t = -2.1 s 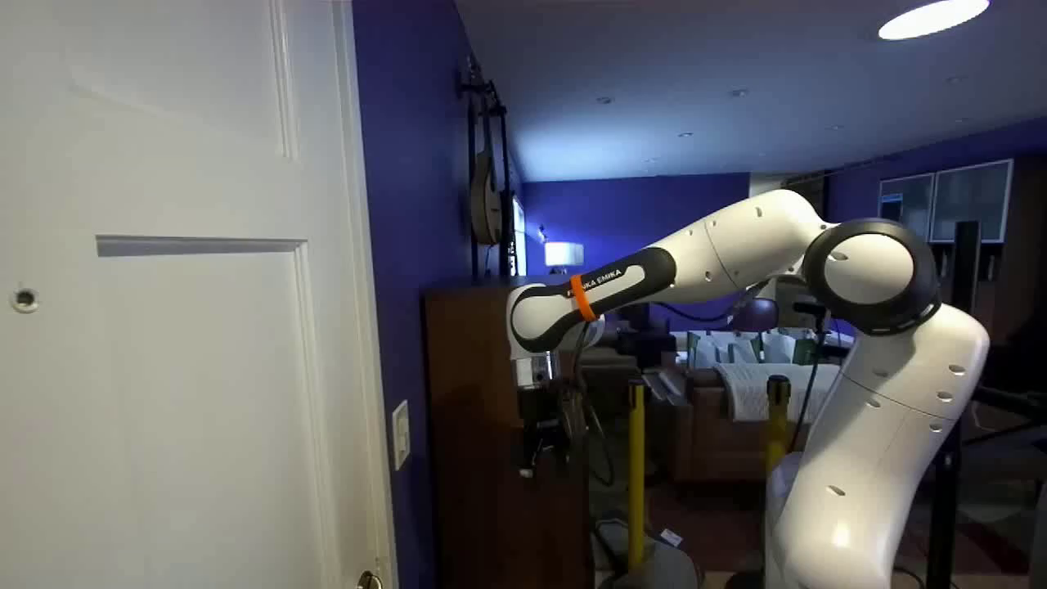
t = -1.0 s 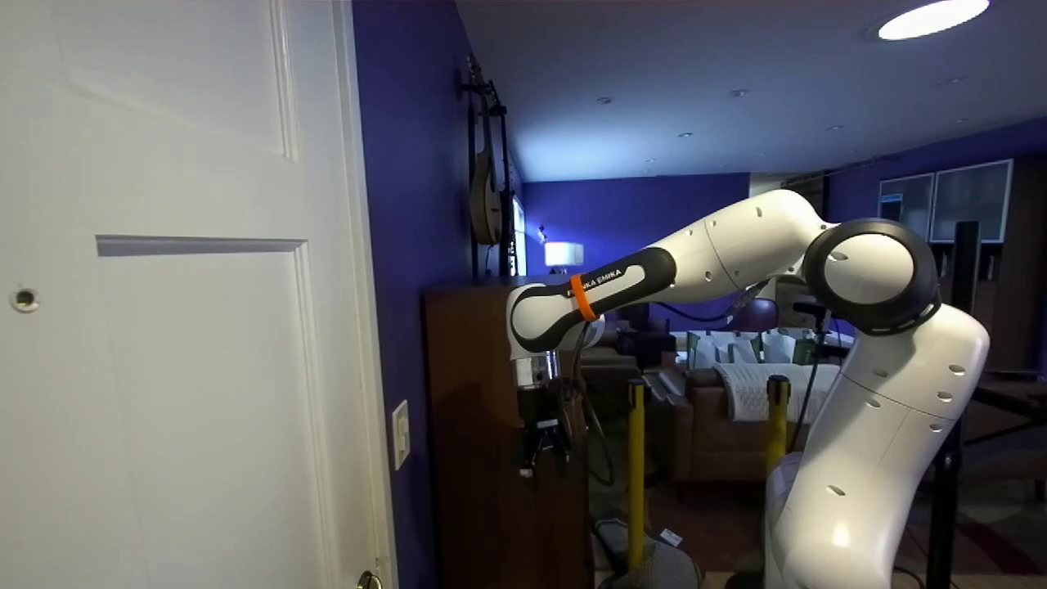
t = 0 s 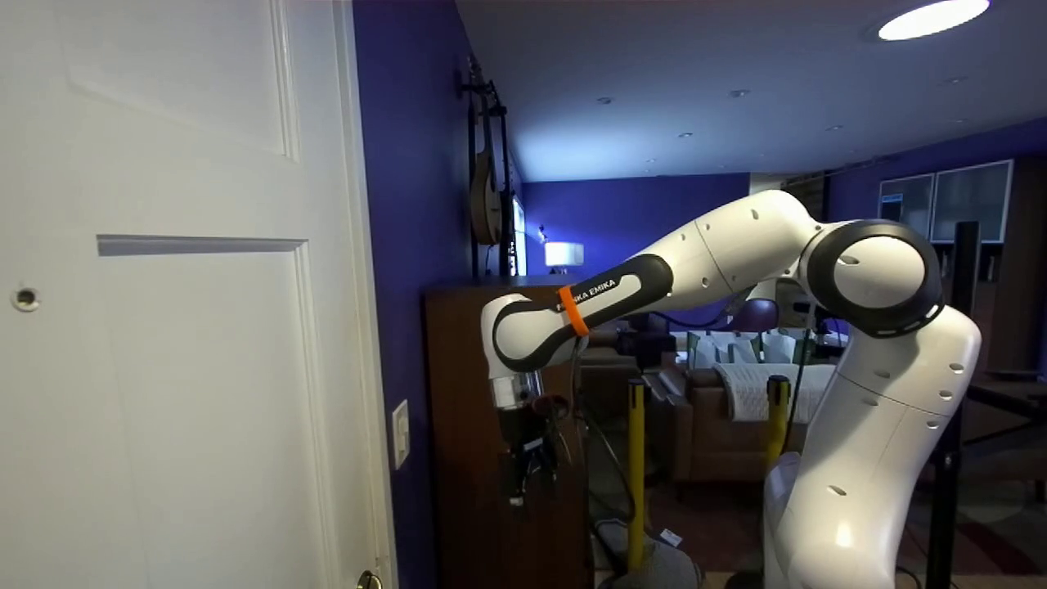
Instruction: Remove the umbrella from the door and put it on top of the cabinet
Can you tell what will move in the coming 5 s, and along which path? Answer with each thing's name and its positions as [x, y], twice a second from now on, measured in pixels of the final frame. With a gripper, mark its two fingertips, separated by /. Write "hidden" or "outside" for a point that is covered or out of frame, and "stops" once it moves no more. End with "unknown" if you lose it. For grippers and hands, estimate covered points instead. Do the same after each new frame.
gripper: [551, 497]/[525, 518] [534, 581]/outside outside outside outside outside outside outside outside outside outside

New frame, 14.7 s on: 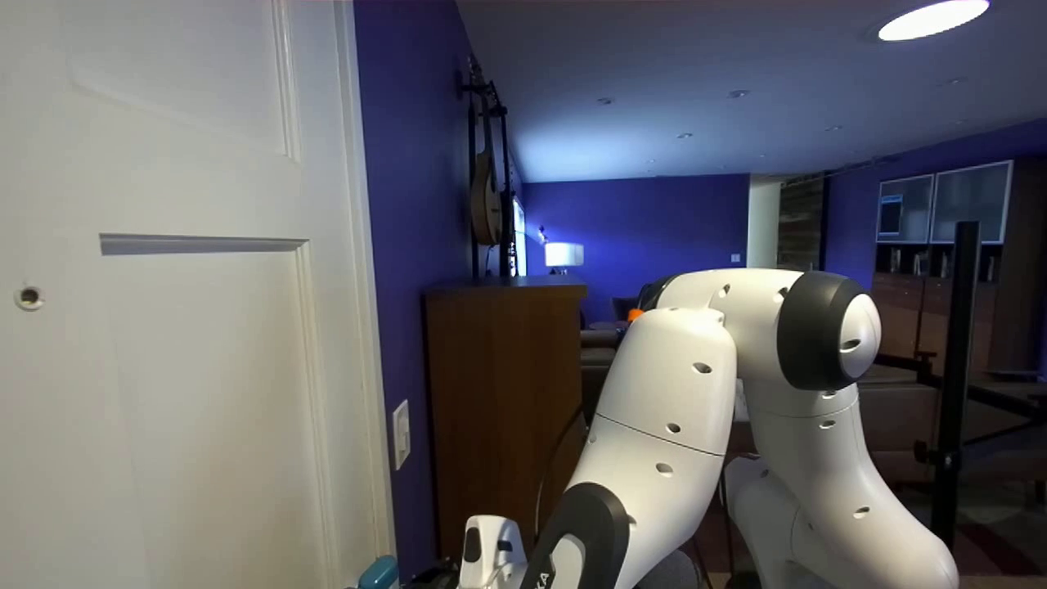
teal folded umbrella: [375, 581] [376, 567] [402, 429] [424, 350] [430, 318] [438, 290] [452, 244] [459, 211] [471, 183] [491, 179] [497, 198]
gripper: outside [381, 587]/outside [418, 421]/[412, 425] [437, 345]/[430, 347] [443, 301]/[436, 302] [449, 287]/[443, 287] [463, 237]/[457, 236] [470, 195]/[464, 193] [479, 161]/[472, 159] [512, 152]/[506, 151] [508, 182]/[502, 181]

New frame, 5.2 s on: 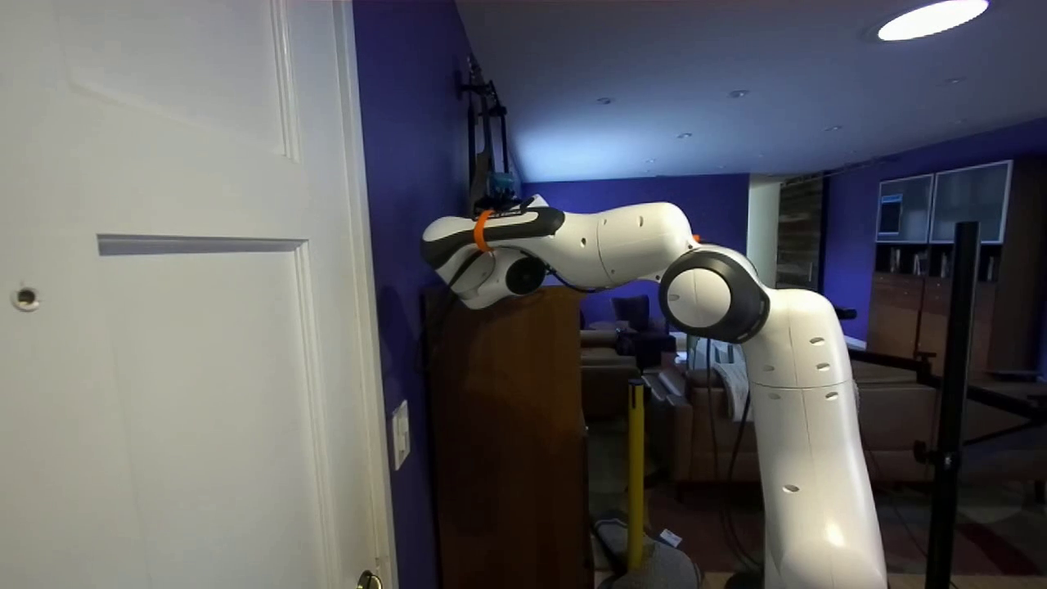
teal folded umbrella: [496, 209] [499, 219] [503, 232] [507, 245] [511, 257] [515, 266] [518, 274] stops
gripper: [502, 193]/[496, 192] [505, 201]/[499, 201] [526, 214]/[504, 213] [552, 239]/[517, 236] [559, 263]/[526, 258] [567, 281]/[534, 274] [571, 294]/[538, 284] [563, 289]/[532, 277] [540, 277]/[507, 263] [528, 278]/[497, 263] [514, 271]/[481, 256]

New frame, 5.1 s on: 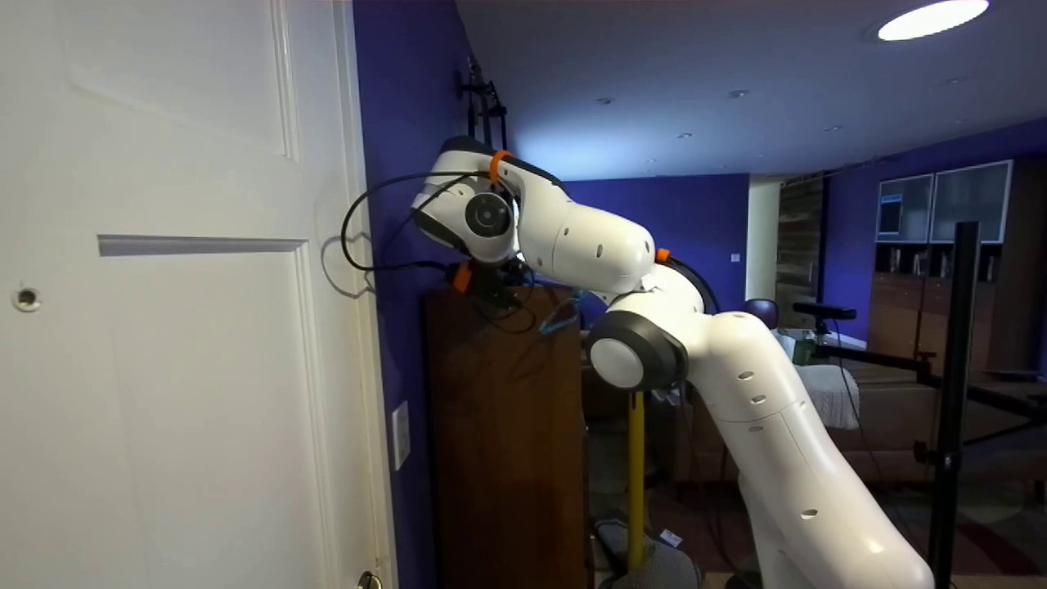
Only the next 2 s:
gripper: [513, 270]/[479, 256] [519, 246]/[481, 240] [515, 234]/[475, 234] [515, 217]/[473, 221] [535, 216]/[492, 220]

